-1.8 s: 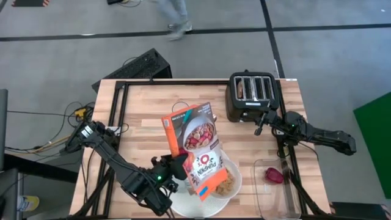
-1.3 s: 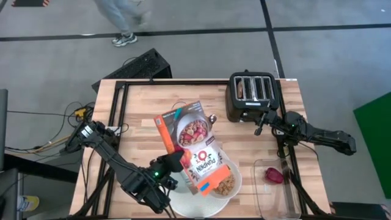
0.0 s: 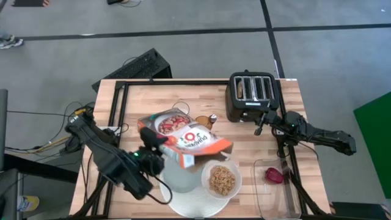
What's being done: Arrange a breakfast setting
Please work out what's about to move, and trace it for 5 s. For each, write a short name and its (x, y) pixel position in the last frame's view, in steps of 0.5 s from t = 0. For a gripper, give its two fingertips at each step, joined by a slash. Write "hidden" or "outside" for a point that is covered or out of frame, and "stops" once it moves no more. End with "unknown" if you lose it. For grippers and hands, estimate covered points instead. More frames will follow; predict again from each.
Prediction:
orange and white cereal box: (183, 138) (167, 116) (150, 93) (139, 81) (137, 84) (135, 87) stops
robot's left gripper: (167, 137)/(167, 143) (147, 109)/(149, 117) (128, 87)/(132, 94) (124, 91)/(129, 96) (128, 97)/(133, 100) (130, 101)/(135, 104) (129, 101)/(134, 102) (130, 102)/(135, 103) (129, 102)/(137, 104) stops

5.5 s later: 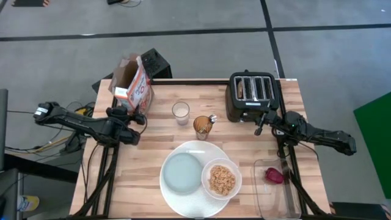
robot's left gripper: (130, 103)/(138, 105) (129, 102)/(138, 105) (130, 102)/(138, 105) (129, 104)/(141, 108) (127, 101)/(140, 107) (123, 94)/(135, 100) (120, 89)/(131, 97) (116, 83)/(126, 92) (119, 79)/(127, 89) (129, 84)/(135, 98) (137, 88)/(144, 102)

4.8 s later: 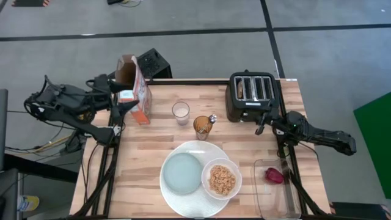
robot's left gripper: (134, 86)/(140, 100) (142, 90)/(149, 105) (142, 89)/(149, 104) (142, 89)/(149, 104) (142, 89)/(149, 104) (142, 89)/(149, 104) (142, 90)/(149, 105) (143, 90)/(150, 106) stops
robot's right gripper: (247, 111)/(249, 106) (247, 113)/(248, 108) (267, 107)/(266, 101) (266, 99)/(264, 92) (234, 106)/(234, 103) (216, 119)/(219, 117) (215, 121)/(218, 119) (211, 121)/(215, 119) (210, 120)/(214, 118) (210, 119)/(212, 117) (209, 118)/(210, 117)

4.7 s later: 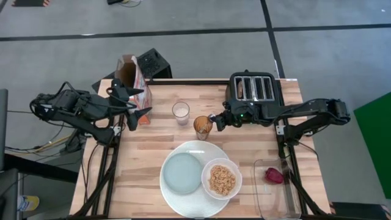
metal spoon with teal handle: (206, 125) (205, 125) (204, 123) (203, 126) (202, 130) (201, 135) (198, 134) (194, 133) (190, 135) (187, 136) (186, 136)
robot's left gripper: (144, 91)/(152, 107) (144, 91)/(152, 107) (144, 92)/(151, 107) (147, 97)/(153, 113) (163, 114)/(166, 130) (178, 126)/(180, 142) (185, 130)/(187, 146) (186, 133)/(187, 145) (188, 135)/(188, 143) (186, 138)/(186, 140) (186, 138)/(186, 139)
robot's right gripper: (210, 118)/(211, 117) (208, 118)/(209, 118) (207, 117)/(208, 117) (219, 111)/(219, 110) (226, 114)/(226, 114) (216, 131)/(215, 131) (208, 134)/(207, 133) (208, 132)/(208, 131) (203, 134)/(203, 133) stops

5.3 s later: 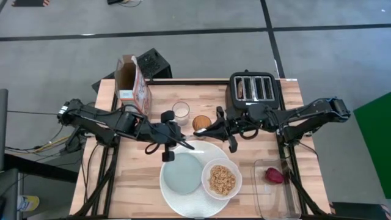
metal spoon with teal handle: (186, 136) (176, 135) (165, 135) (156, 141) (150, 150) (143, 153) (138, 153) (142, 157) (148, 165) (150, 170) (150, 172)
robot's left gripper: (185, 138)/(185, 138) (173, 137)/(173, 137) (158, 137)/(158, 138) (148, 144)/(148, 145) (145, 155)/(146, 156) (142, 157)/(142, 158) (134, 153)/(134, 154) (141, 161)/(141, 161) (147, 168)/(148, 169) (149, 175)/(150, 176) (147, 174)/(147, 174)
robot's right gripper: (204, 134)/(203, 131) (206, 134)/(204, 128) (212, 130)/(209, 125) (212, 131)/(209, 125) (212, 131)/(209, 125) (212, 131)/(209, 125) (211, 128)/(209, 122) stops

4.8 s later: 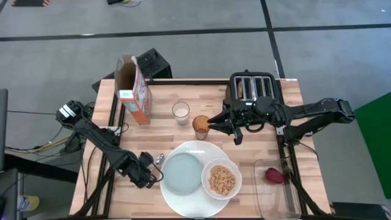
metal spoon with teal handle: (150, 170) (148, 174) (149, 176) (149, 176) (149, 176) (150, 176) (151, 176) (152, 177) (154, 178) (156, 177) (157, 173)
robot's left gripper: (149, 175)/(149, 175) (147, 178)/(147, 178) (147, 177)/(150, 180) (152, 172)/(155, 175) (144, 178)/(147, 181) (139, 177)/(143, 179) (141, 178)/(145, 181) (140, 181)/(144, 184) (146, 183)/(150, 186) (146, 183)/(149, 185) (152, 175)/(155, 178)

